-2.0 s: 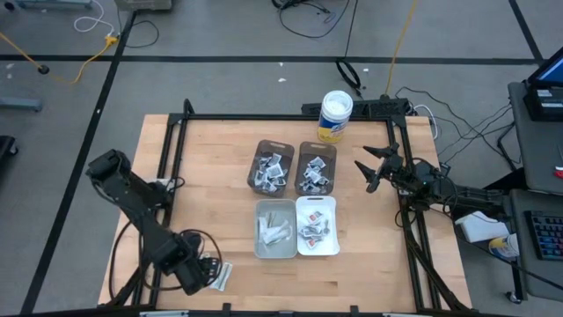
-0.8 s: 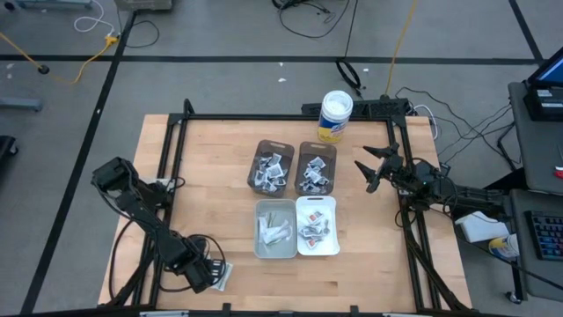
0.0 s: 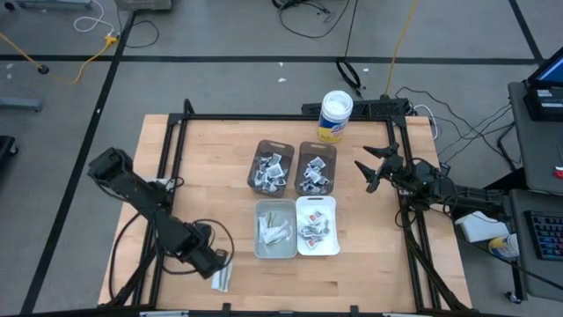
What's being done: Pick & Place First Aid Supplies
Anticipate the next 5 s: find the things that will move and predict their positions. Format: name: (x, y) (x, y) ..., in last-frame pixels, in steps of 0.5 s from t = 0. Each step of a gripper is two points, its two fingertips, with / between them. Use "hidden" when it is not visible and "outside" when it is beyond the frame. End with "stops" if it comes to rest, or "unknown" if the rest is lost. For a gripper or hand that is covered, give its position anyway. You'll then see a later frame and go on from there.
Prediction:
robot's left gripper: (200, 261)/(202, 261) (204, 251)/(204, 251) (239, 227)/(239, 227) (267, 219)/(267, 219) (270, 228)/(270, 228) (277, 229)/(279, 234) (276, 225)/(283, 241) (271, 218)/(279, 235) (246, 238)/(254, 255) (210, 252)/(217, 268) (199, 262)/(205, 277)

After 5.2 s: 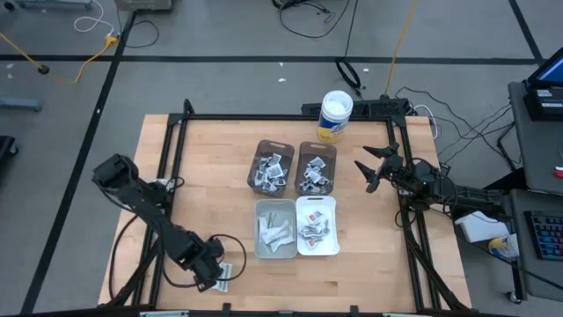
robot's left gripper: (199, 261)/(204, 276) (200, 260)/(204, 271) (201, 265)/(201, 265) (200, 259)/(200, 259) (224, 247)/(224, 247) (259, 232)/(259, 232) (270, 234)/(270, 234) (277, 234)/(278, 235) (274, 229)/(281, 240) (264, 220)/(277, 233) (230, 221)/(246, 226)

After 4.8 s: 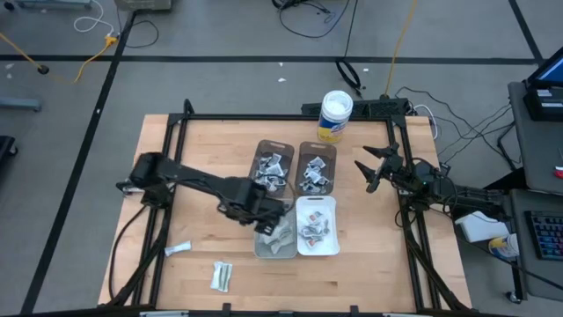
white wrapped bandage: (217, 275) (217, 275) (217, 275) (217, 275) (217, 275) (216, 276) (213, 274) (206, 269) (219, 251) (254, 232) (274, 229)
robot's left gripper: (242, 219)/(258, 227) (218, 229)/(235, 234) (211, 262)/(228, 265) (205, 277)/(222, 281) (206, 270)/(222, 273) (207, 272)/(218, 275) (211, 274)/(211, 275) (204, 264)/(204, 265) (214, 248)/(214, 249) (250, 227)/(250, 227) (274, 220)/(274, 220)

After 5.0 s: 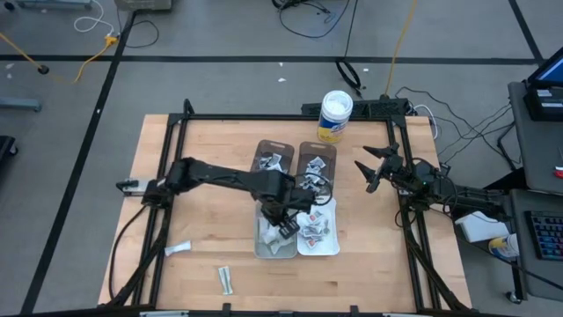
robot's left gripper: (274, 220)/(274, 220) (276, 222)/(276, 222) (280, 222)/(285, 229) (274, 218)/(287, 232) (260, 209)/(276, 217) (240, 228)/(259, 233) (222, 268)/(243, 270) (218, 287)/(238, 288) (219, 286)/(238, 287) (226, 288)/(234, 289) (230, 286)/(230, 286)

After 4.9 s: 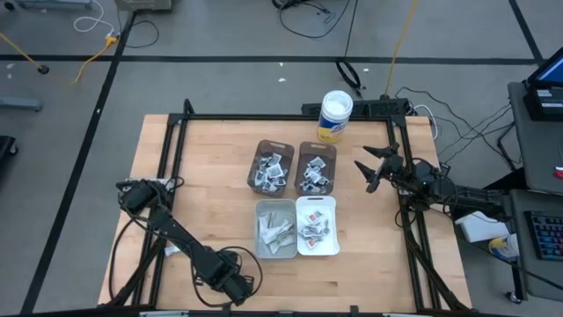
robot's left gripper: (230, 288)/(230, 289) (222, 274)/(222, 274) (236, 257)/(237, 257) (260, 231)/(260, 231) (269, 225)/(269, 225) (270, 227)/(271, 228) (271, 223)/(279, 232) (266, 214)/(274, 233) (246, 210)/(249, 231) (194, 217)/(195, 238) (182, 232)/(185, 252)

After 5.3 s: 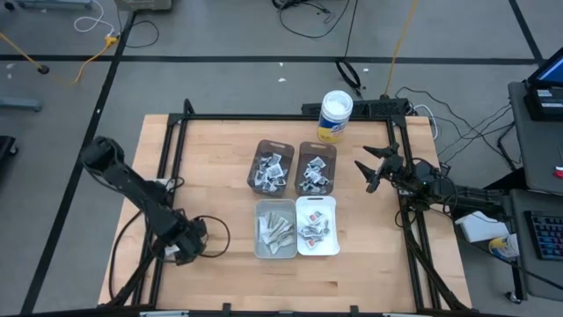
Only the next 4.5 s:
white wrapped bandage: (178, 248) (178, 248) (178, 248) (182, 245) (204, 242) (246, 235) (270, 231) (275, 235) stops
robot's left gripper: (182, 233)/(185, 252) (182, 236)/(185, 250) (185, 247)/(185, 247) (186, 239)/(186, 239) (201, 232)/(201, 232) (249, 230)/(249, 230) (272, 225)/(272, 225) (278, 229)/(278, 229) (276, 226)/(280, 235) (266, 197)/(267, 221)

